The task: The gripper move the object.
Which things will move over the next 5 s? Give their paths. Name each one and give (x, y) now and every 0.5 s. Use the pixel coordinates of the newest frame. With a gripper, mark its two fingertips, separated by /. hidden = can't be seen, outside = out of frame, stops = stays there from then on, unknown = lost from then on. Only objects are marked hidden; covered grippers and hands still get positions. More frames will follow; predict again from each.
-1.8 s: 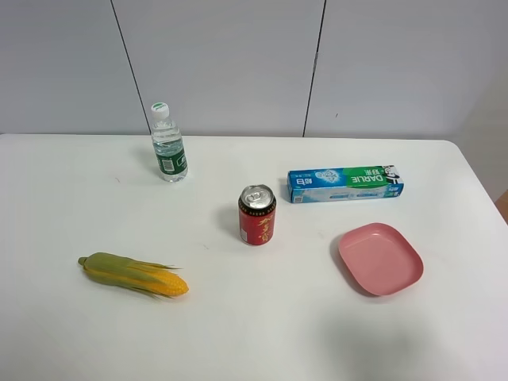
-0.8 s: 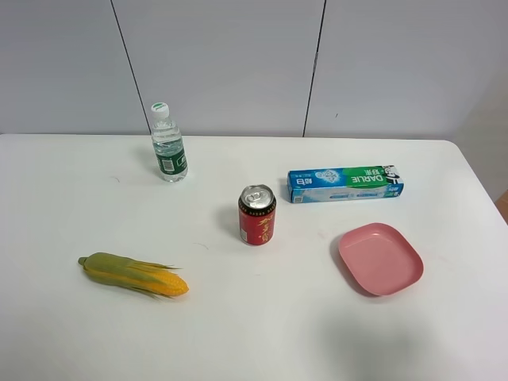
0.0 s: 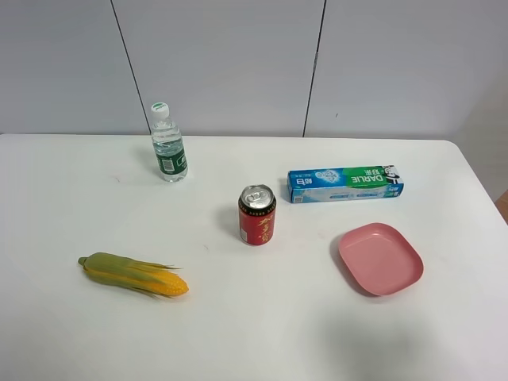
red drink can: (257, 215) (257, 215) (257, 215) (257, 215) (257, 215) (257, 215) (257, 215) (257, 215) (257, 215) (257, 215) (259, 203)
black robot gripper: outside outside outside (72, 147)/(75, 132) (143, 173)/(152, 158) (214, 199)/(228, 184) (269, 220)/(285, 205) (270, 226)/(284, 208) (271, 231)/(282, 211) (273, 229)/(278, 208) (277, 214)/(279, 192)

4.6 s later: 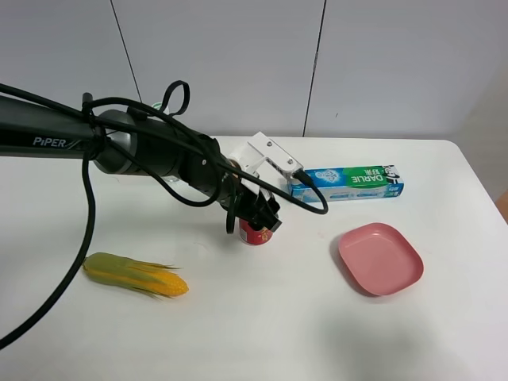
red drink can: (256, 215) (259, 200) (301, 116) (304, 119) (304, 129) (304, 138) (303, 145) stops
black robot gripper: (273, 229)/(277, 207) (278, 211)/(280, 189) (323, 124)/(322, 99) (325, 125)/(323, 103) (323, 135)/(321, 116) (323, 145)/(322, 127) (322, 152)/(323, 135) (322, 155)/(327, 137) (328, 141)/(337, 117) (300, 102)/(308, 78) (222, 61)/(228, 44)

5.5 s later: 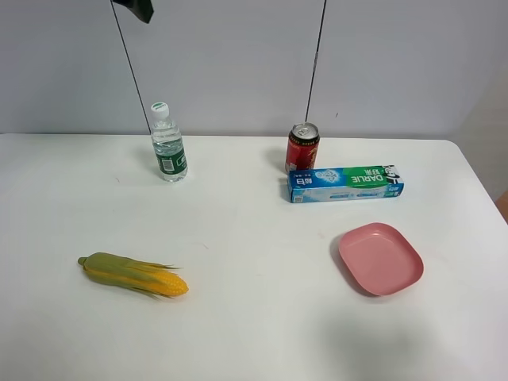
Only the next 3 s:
black robot gripper: (147, 21)/(152, 10) (44, 77)/(48, 63) outside outside outside outside outside

